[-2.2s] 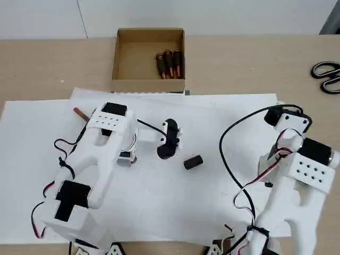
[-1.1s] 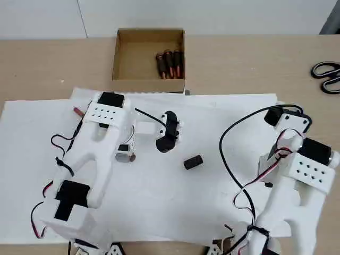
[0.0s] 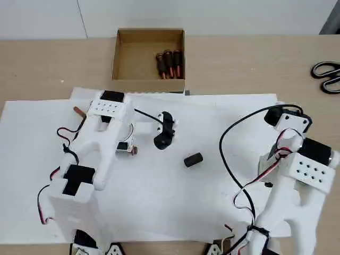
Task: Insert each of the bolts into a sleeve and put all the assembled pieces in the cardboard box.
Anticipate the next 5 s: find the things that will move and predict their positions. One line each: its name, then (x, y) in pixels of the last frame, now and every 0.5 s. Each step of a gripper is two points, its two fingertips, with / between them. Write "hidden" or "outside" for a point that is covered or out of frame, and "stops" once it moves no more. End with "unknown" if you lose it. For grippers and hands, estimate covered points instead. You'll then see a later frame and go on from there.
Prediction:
rusty bolt: (122, 150) (131, 127) (148, 115) (142, 130) (140, 139) (143, 139) (143, 142) (145, 144) (147, 146) stops
left gripper: (126, 152)/(127, 147) (135, 131)/(134, 125) (157, 113)/(153, 108) (148, 124)/(142, 122) (144, 131)/(135, 132) (145, 129)/(135, 132) (144, 130)/(134, 135) (145, 132)/(135, 137) (148, 134)/(138, 139) stops
right gripper: (261, 168)/(271, 173) (251, 163)/(262, 166) (252, 158)/(263, 159) (237, 159)/(249, 157) (199, 162)/(211, 156) (179, 169)/(189, 161) (171, 171)/(181, 163) (164, 173)/(174, 164) (163, 172)/(173, 163) (160, 176)/(170, 166) (158, 176)/(168, 167)

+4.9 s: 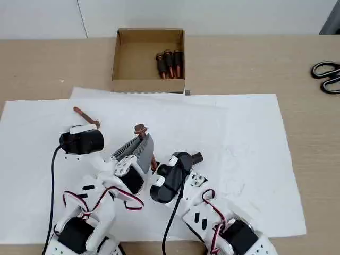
rusty bolt: (147, 147) (147, 147) (147, 148) (146, 149) (149, 151) (150, 153) (154, 161) (157, 165) (160, 167) (160, 167) (174, 158)
black sleeve: (161, 170) (161, 170) (161, 170) (160, 171) (162, 169) (163, 169) hidden hidden hidden hidden (173, 156)
left gripper: (149, 133)/(139, 137) (149, 133)/(139, 136) (148, 135)/(138, 137) (148, 136)/(138, 138) (150, 142)/(140, 145) (152, 145)/(141, 147) (158, 154)/(146, 156) (160, 157)/(149, 158) (154, 155)/(143, 157) (136, 147)/(122, 148) (116, 143)/(104, 144)
right gripper: (158, 176)/(168, 167) (158, 176)/(168, 167) (158, 177)/(168, 168) (157, 177)/(167, 168) (159, 176)/(169, 167) (159, 175)/(170, 166) (160, 173)/(170, 164) (158, 174)/(168, 165) (157, 174)/(167, 165) (157, 173)/(167, 164) (170, 162)/(180, 154)

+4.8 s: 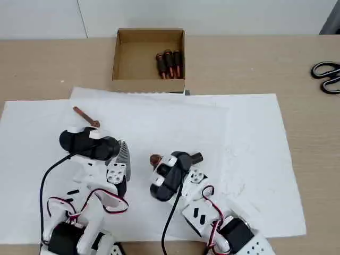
rusty bolt: (160, 167) (195, 145) (191, 110) (169, 68) (155, 64) (152, 64) stops
black sleeve: (159, 166) (194, 142) hidden hidden hidden hidden hidden (152, 59) stops
left gripper: (124, 141)/(110, 143) (104, 145)/(94, 145) (104, 145)/(94, 145) (104, 145)/(94, 145) (104, 145)/(94, 145) (102, 145)/(92, 145) (100, 145)/(91, 145) (98, 145)/(89, 145) (94, 145)/(85, 145) (90, 145)/(80, 146) (85, 145)/(76, 146)
right gripper: (156, 172)/(166, 163) (190, 148)/(200, 141) (186, 111)/(197, 105) (164, 67)/(174, 62) (150, 62)/(159, 57) (152, 71)/(163, 65) (156, 82)/(170, 76) (161, 93)/(177, 86) (172, 117)/(180, 102) (183, 143)/(183, 121) (194, 165)/(186, 137)

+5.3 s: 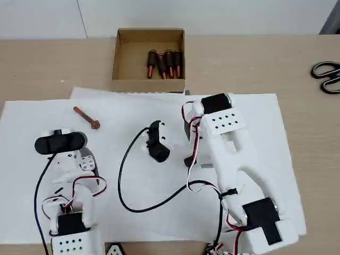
left gripper: (83, 146)/(74, 147) (83, 146)/(74, 147) (83, 146)/(74, 147) (83, 146)/(74, 147) (83, 146)/(74, 147) (80, 140)/(72, 140) (77, 134)/(69, 134) (75, 110)/(67, 110) (82, 114)/(74, 114) (82, 115)/(76, 118) (96, 117)/(86, 124)
right gripper: (197, 168)/(189, 140) (195, 167)/(183, 145) (195, 168)/(183, 147) (195, 164)/(189, 152) (199, 154)/(195, 142) (222, 159)/(224, 153) (244, 163)/(253, 164) (259, 176)/(270, 177) stops

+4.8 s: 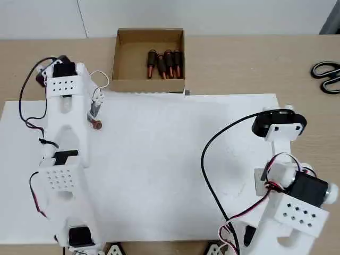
rusty bolt: (89, 118) (89, 118) (86, 117) (85, 116) (86, 116) (86, 111) (88, 110) (93, 118) (93, 118) hidden (93, 118)
thin white paper sheet: (145, 160) (145, 160) (142, 161) (140, 161) (135, 166) (132, 168) stops
left gripper: (92, 117)/(85, 123) (100, 117)/(88, 125) (98, 119)/(86, 125) (96, 119)/(85, 125) (94, 117)/(87, 123) (92, 110)/(89, 116) (93, 102)/(92, 112) (98, 98)/(95, 115) (104, 80)/(88, 104) (111, 104)/(86, 113) (106, 130)/(86, 120)

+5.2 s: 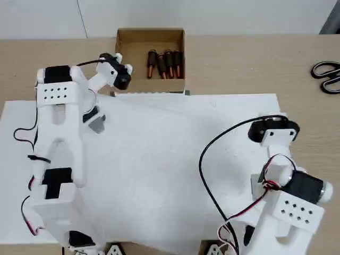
rusty bolt: (93, 118) (93, 118) (93, 118) (92, 116) (89, 107) (96, 104) (117, 122) (127, 128) (141, 135) (141, 133) (149, 143)
thin white paper sheet: (132, 168) (132, 168) (132, 168) (128, 164) (120, 160) (116, 162) stops
left gripper: (100, 133)/(84, 117) (91, 127)/(85, 111) (93, 127)/(89, 110) (95, 123)/(92, 110) (96, 108)/(93, 102) (106, 102)/(102, 97) (126, 113)/(119, 110) (132, 117)/(124, 117) (143, 122)/(133, 125) (141, 120)/(131, 125) (151, 130)/(139, 135)
right gripper: (257, 182)/(268, 183) (255, 184)/(266, 186) (254, 185)/(266, 186) (254, 185)/(266, 186) (257, 182)/(268, 183) (257, 173)/(268, 173) (249, 163)/(261, 159) (215, 156)/(227, 151) (186, 165)/(197, 158) (174, 171)/(184, 163) (171, 172)/(182, 163)

